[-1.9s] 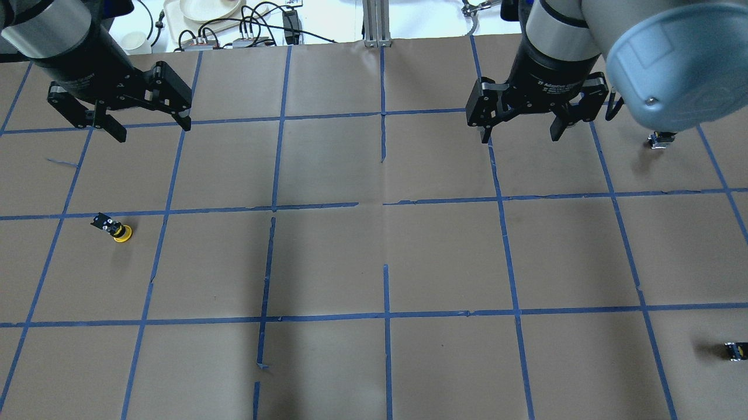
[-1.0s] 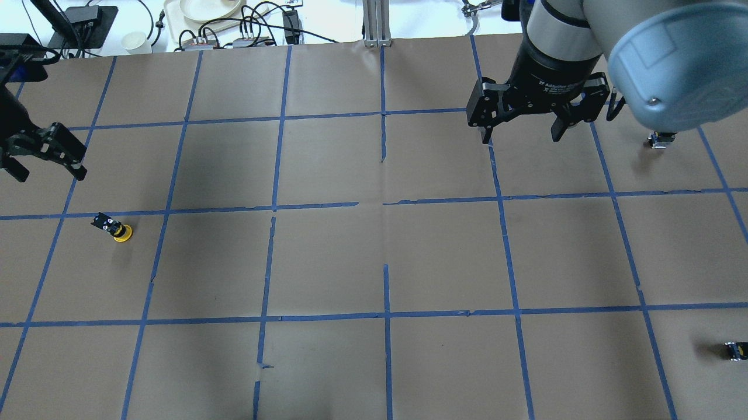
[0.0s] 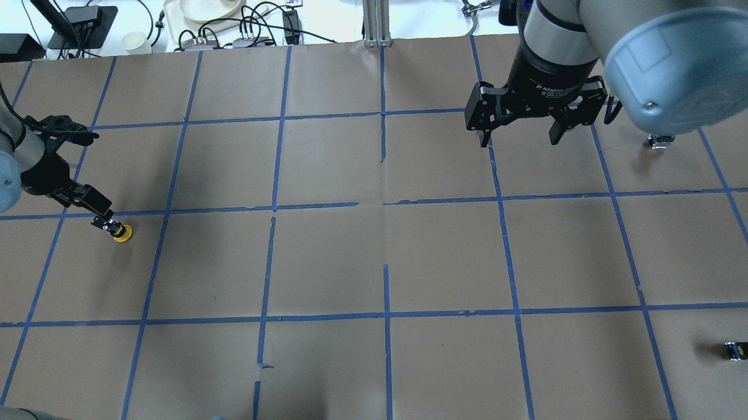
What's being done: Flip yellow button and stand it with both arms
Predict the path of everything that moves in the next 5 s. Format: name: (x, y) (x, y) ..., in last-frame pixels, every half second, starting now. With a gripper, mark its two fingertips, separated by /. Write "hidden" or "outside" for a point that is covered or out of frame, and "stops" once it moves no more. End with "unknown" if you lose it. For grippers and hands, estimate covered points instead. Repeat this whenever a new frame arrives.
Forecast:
yellow push button: (113, 228) (113, 228) (113, 228) (113, 228) (113, 228) (113, 228) (116, 228) (116, 215) (174, 169) (239, 120) (300, 74)
robot's left gripper: (71, 203)/(108, 216) (80, 210)/(111, 225) (87, 218)/(117, 233) (89, 219)/(118, 232) (90, 219)/(121, 229) (95, 218)/(126, 226) (107, 219)/(122, 223) (107, 206)/(122, 211) (145, 181)/(159, 181) (233, 139)/(243, 129) (291, 73)/(292, 52)
robot's right gripper: (486, 144)/(550, 142) (486, 144)/(550, 142) (487, 143)/(551, 142) (488, 143)/(552, 141) (488, 142)/(552, 141) (487, 143)/(551, 141) (487, 143)/(551, 141) (487, 143)/(551, 141) (488, 143)/(552, 141) (490, 143)/(554, 140) (512, 123)/(576, 121)

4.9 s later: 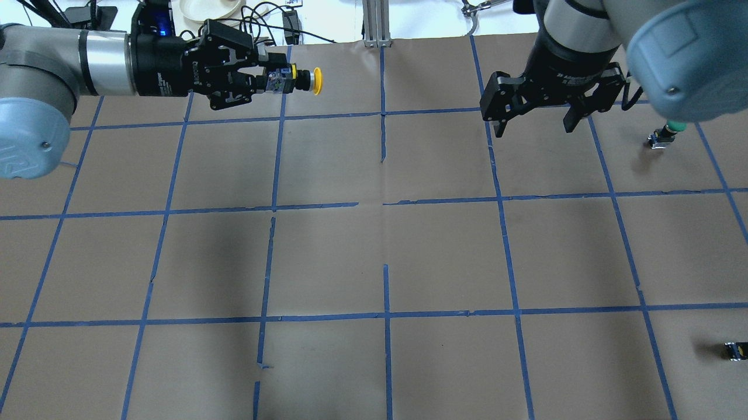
yellow push button: (292, 79) (334, 50) (363, 33) (377, 30) (380, 29) (379, 26) stops
robot's left gripper: (285, 84)/(288, 65) (333, 57)/(332, 29) (359, 44)/(355, 12) (376, 42)/(370, 9) (377, 41)/(371, 8) (376, 38)/(370, 5) stops
robot's right gripper: (501, 133)/(565, 130) (601, 78)/(658, 107) (601, 7)/(610, 81) outside/(529, 63) outside/(469, 85) outside/(452, 83) outside/(431, 78) outside/(417, 75) outside/(418, 65) (398, 7)/(406, 42) (399, 6)/(408, 40)

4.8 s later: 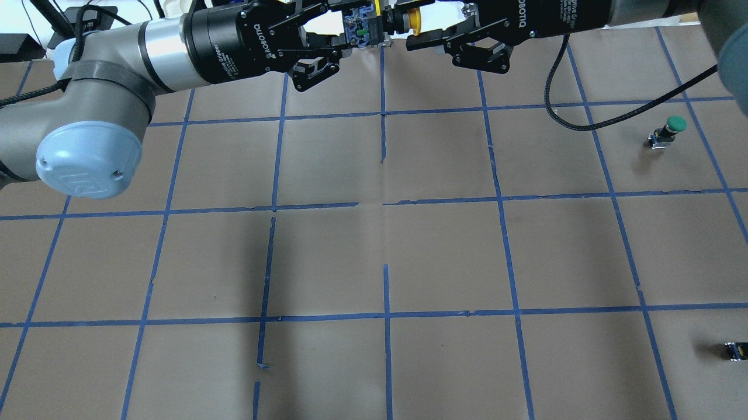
yellow push button: (380, 23) (386, 28) (414, 82) (486, 137) (577, 177) (637, 196) (698, 215) (701, 223) stops
robot's left gripper: (376, 34)/(370, 1) (370, 53)/outside (363, 63)/outside (323, 84)/(327, 24) (278, 120)/(303, 80) (210, 140)/(252, 118) (140, 136)/(196, 125) (128, 133)/(187, 128) (117, 114)/(178, 112) stops
robot's right gripper: (399, 7)/(407, 41) (400, 4)/(408, 38) (426, 69)/(441, 93) (486, 129)/(507, 142) (581, 177)/(607, 181) (655, 198)/(681, 204) (695, 211)/(719, 217) (700, 220)/(724, 224) (702, 223)/(727, 226) (693, 224)/(733, 229) (717, 194)/outside

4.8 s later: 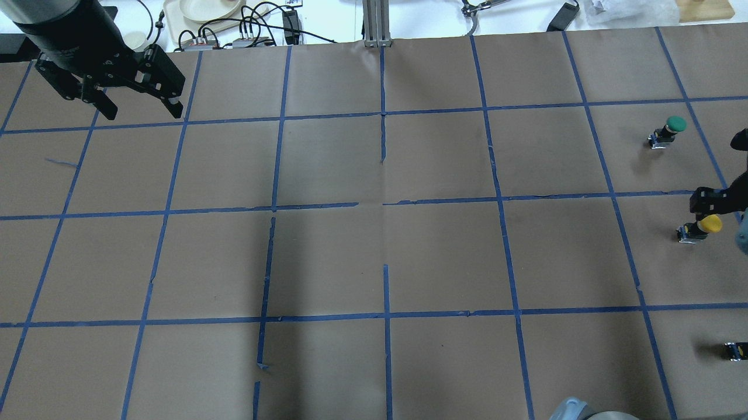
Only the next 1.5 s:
robot's right gripper: (700, 216)/(742, 222) (726, 155)/outside (668, 88)/(730, 81) (557, 80)/(621, 72)

